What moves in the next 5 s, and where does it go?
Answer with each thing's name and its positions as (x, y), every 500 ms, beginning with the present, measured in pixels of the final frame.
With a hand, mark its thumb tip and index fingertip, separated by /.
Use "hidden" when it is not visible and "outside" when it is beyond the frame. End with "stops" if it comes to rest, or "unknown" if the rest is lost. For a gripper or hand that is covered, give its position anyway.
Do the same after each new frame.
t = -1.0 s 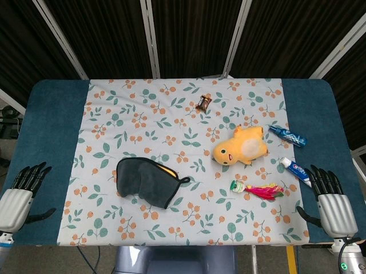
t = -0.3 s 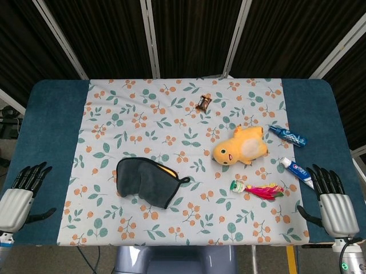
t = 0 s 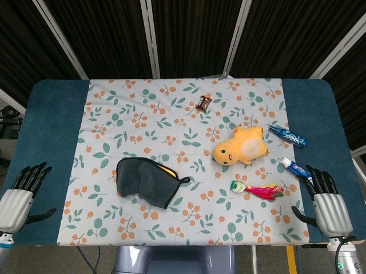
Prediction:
pink feathered shuttlecock: (257, 190) (257, 190) (257, 190) (257, 190) (257, 190) (257, 190) (257, 190) (257, 190) (257, 188) (256, 184) (262, 177)
right robot hand: (292, 207)/(300, 176) (269, 204)/(269, 186) (264, 199)/(265, 183) (267, 196)/(269, 184) (269, 196)/(271, 188) (272, 195)/(272, 189) (270, 195)/(271, 187) (271, 195)/(272, 188) (270, 194)/(272, 189) (270, 188)/(271, 183) (273, 180)/(273, 174)

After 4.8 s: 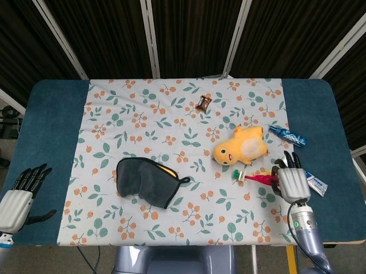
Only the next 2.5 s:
pink feathered shuttlecock: (259, 178) (266, 175) (267, 172) (265, 173) (263, 173) (261, 172)
right robot hand: (273, 182)/(273, 176) (273, 177)/(272, 171) (272, 172)/(270, 167) (270, 173)/(266, 167) (268, 173)/(263, 164) (271, 171)/(259, 148)

